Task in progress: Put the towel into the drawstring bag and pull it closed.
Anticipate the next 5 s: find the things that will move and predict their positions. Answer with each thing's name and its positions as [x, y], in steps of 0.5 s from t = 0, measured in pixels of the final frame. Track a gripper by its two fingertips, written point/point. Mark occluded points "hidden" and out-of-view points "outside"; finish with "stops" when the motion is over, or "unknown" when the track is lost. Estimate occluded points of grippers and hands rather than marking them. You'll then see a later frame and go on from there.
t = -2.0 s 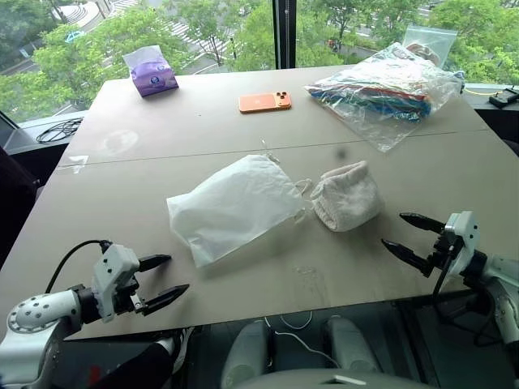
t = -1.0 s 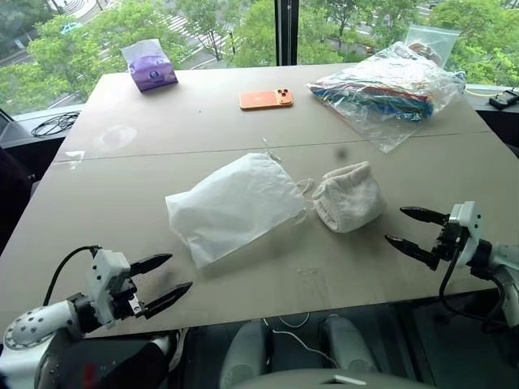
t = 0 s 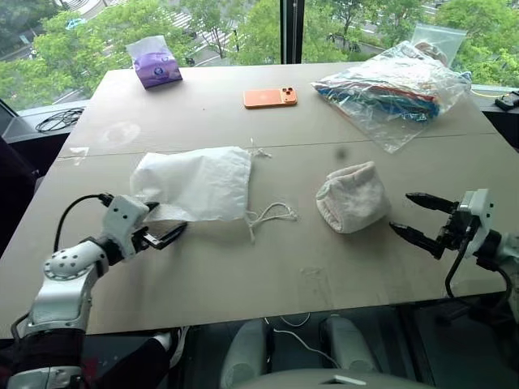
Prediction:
white drawstring bag: [195, 186] [199, 180] [203, 175] [205, 171] [202, 168] [197, 165] [223, 156] [231, 148] [235, 151] [230, 153] [228, 147]
folded beige towel: [352, 198] [355, 198] [357, 198] [360, 199] [361, 199] [362, 199] [361, 199] [340, 207] [311, 208] [289, 167] [286, 158]
left gripper: [159, 203]/[187, 223] [194, 186]/[227, 203] [230, 169]/[266, 184] [241, 163]/[269, 179] [237, 170]/[256, 180] [225, 166]/[233, 169] [234, 149]/[236, 151] [228, 139]/[230, 141] [232, 144]/[234, 147] [247, 148]/[248, 150] [246, 129]/[247, 131]
right gripper: [405, 194]/[389, 223] [395, 192]/[380, 223] [385, 190]/[371, 222] [380, 189]/[367, 222] [381, 188]/[368, 222] [384, 181]/[366, 209] [375, 194]/[364, 201] [344, 208]/[341, 211] [315, 210]/[314, 212] [292, 169]/[290, 171] [288, 160]/[286, 163]

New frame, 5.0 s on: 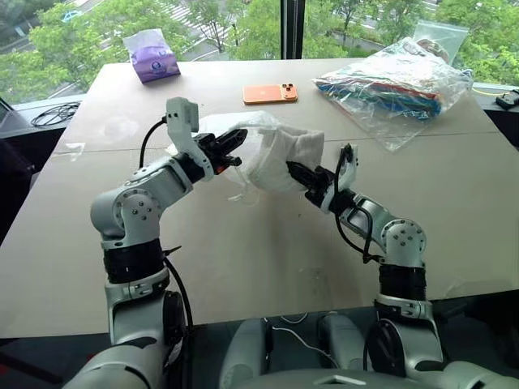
white drawstring bag: [228, 147] [224, 150] [216, 153] [221, 100] [221, 108] [228, 121] [238, 147] [246, 163] [243, 145] [232, 121] [225, 115]
folded beige towel: [286, 158] [273, 163] [249, 175] [281, 145] [272, 138] [279, 148] [289, 172] [290, 183] [291, 169] [287, 148] [277, 147]
left gripper: [246, 129]/[247, 131] [254, 131]/[255, 134] [262, 134]/[264, 136] [274, 164]/[277, 166] [285, 165]/[288, 168] [285, 159]/[287, 161] [282, 149]/[283, 151] [284, 159]/[286, 161] [289, 171]/[291, 173] [290, 179]/[292, 181] [288, 166]/[291, 168]
right gripper: [288, 160]/[286, 163] [274, 169]/[273, 172] [251, 183]/[250, 187] [289, 155]/[285, 158] [284, 147]/[281, 150] [286, 153]/[284, 156] [291, 167]/[289, 169] [295, 177]/[293, 179] [299, 165]/[296, 168] [304, 149]/[301, 153] [291, 148]/[288, 151]

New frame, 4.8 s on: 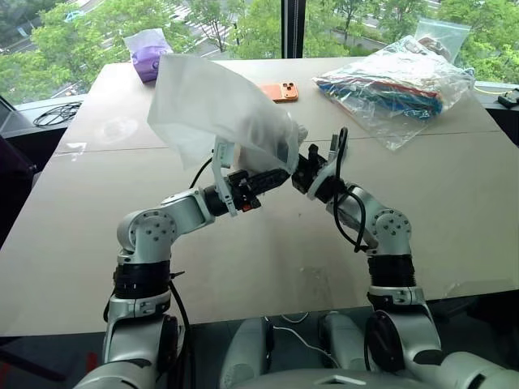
white drawstring bag: [221, 114] [233, 116] [241, 142] [243, 162] [242, 165] [242, 162] [241, 162] [247, 164] [247, 157] [247, 150] [253, 145]
folded beige towel: [273, 143] [284, 154] [291, 175] [291, 189] [287, 191] [287, 190] [284, 189] [276, 182] [273, 173] [271, 163] [274, 156]
left gripper: [287, 171]/[289, 173] [291, 156]/[293, 158] [287, 150]/[288, 152] [269, 155]/[271, 157] [263, 160]/[264, 162] [262, 163]/[264, 165] [264, 166]/[266, 168] [267, 166]/[268, 167] [275, 160]/[276, 162] [283, 154]/[284, 156] [287, 143]/[289, 144]
right gripper: [289, 147]/[285, 150] [295, 149]/[292, 153] [299, 168]/[297, 171] [318, 179]/[308, 193] [300, 177]/[286, 210] [295, 185]/[281, 210] [290, 192]/[286, 200] [280, 187]/[276, 192] [277, 179]/[273, 184] [275, 172]/[271, 177] [282, 156]/[269, 168]

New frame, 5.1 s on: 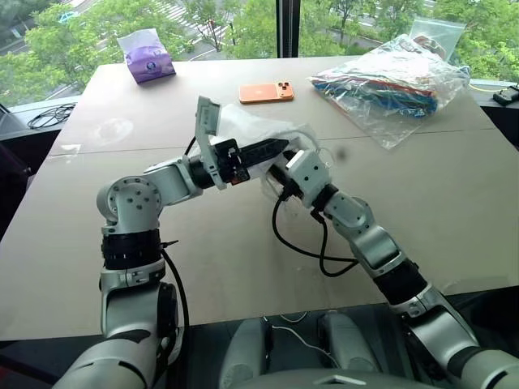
white drawstring bag: [255, 145] [271, 163] [272, 165] [272, 165] [272, 167] [274, 168] [282, 167] [287, 171] stops
folded beige towel: [275, 156] [291, 165] [289, 165] [287, 167] [286, 168] [287, 169] [295, 169] [303, 180] [307, 185] stops
left gripper: [287, 140]/[289, 142] [286, 133]/[288, 135] [285, 132]/[286, 134] [281, 134]/[283, 136] [280, 137]/[281, 139] [281, 140]/[283, 142] [285, 142]/[287, 144] [285, 155]/[295, 168] [291, 183]/[310, 202] [276, 199]/[297, 218] [284, 209]/[305, 230]
right gripper: [285, 152]/[268, 167] [306, 147]/[282, 162] [348, 171]/[328, 188] [347, 171]/[333, 182] [345, 173]/[335, 181] [328, 161]/[322, 167] [355, 157]/[351, 160] [364, 158]/[361, 160] [359, 158]/[356, 160] stops

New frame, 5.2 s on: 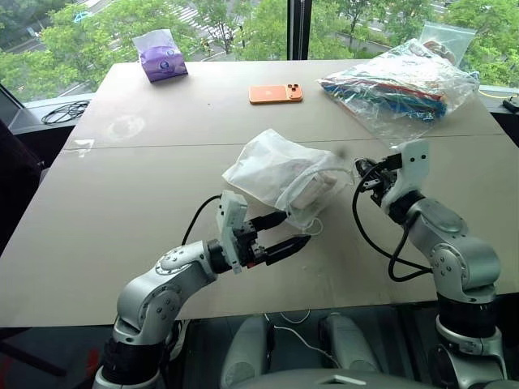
white drawstring bag: [287, 175] [287, 175] [287, 174] [294, 167] [310, 151] [317, 135] [351, 139] [399, 162] [397, 165] [394, 168] [377, 177]
folded beige towel: [307, 186] [307, 186] [307, 186] [312, 176] [319, 161] hidden hidden hidden hidden hidden hidden
left gripper: [289, 213]/[311, 236] [294, 215]/[314, 237] [302, 215]/[313, 227] [275, 181]/[277, 183] [203, 107]/[206, 108] [154, 71]/[157, 72] [94, 48]/[97, 49] [72, 48]/[76, 49] [153, 85]/[156, 87] [234, 122]/[236, 124] [291, 156]/[304, 169]
right gripper: [358, 159]/[355, 161] [359, 161]/[356, 163] [359, 162]/[356, 164] [375, 157]/[372, 160] [409, 150]/[405, 153] [439, 141]/[436, 143] [484, 122]/[481, 125] [501, 107]/[497, 110] [459, 80]/[455, 83] [417, 53]/[413, 55] [396, 46]/[392, 49]

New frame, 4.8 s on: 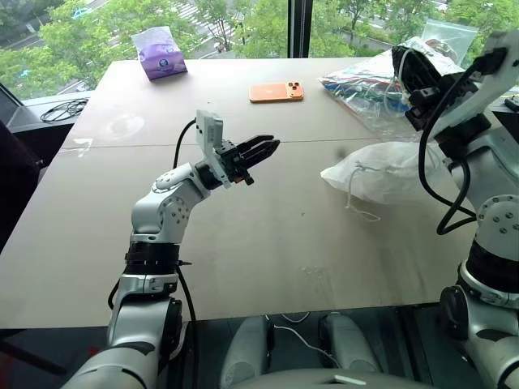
white drawstring bag: [388, 173] [362, 184] [357, 181] [359, 177] [364, 173] [363, 172] [362, 173] [350, 162] [325, 124] [334, 120] [337, 125]
left gripper: [274, 136]/[281, 141] [317, 185]/[338, 211] [293, 179]/[311, 205] [307, 165]/[322, 192] [284, 142]/[307, 162] [308, 151]/[314, 156] [317, 155]/[318, 160] [280, 120]/[282, 122] [214, 97]/[218, 98] [180, 94]/[184, 94] [163, 94]/[167, 94]
right gripper: [397, 46]/[392, 49] [394, 46]/[390, 49] [393, 48]/[389, 50] [397, 48]/[393, 50] [426, 43]/[422, 45] [433, 45]/[429, 47] [433, 47]/[429, 50] [441, 59]/[437, 62] [465, 77]/[461, 80] [501, 93]/[497, 95] [514, 100]/[510, 103]

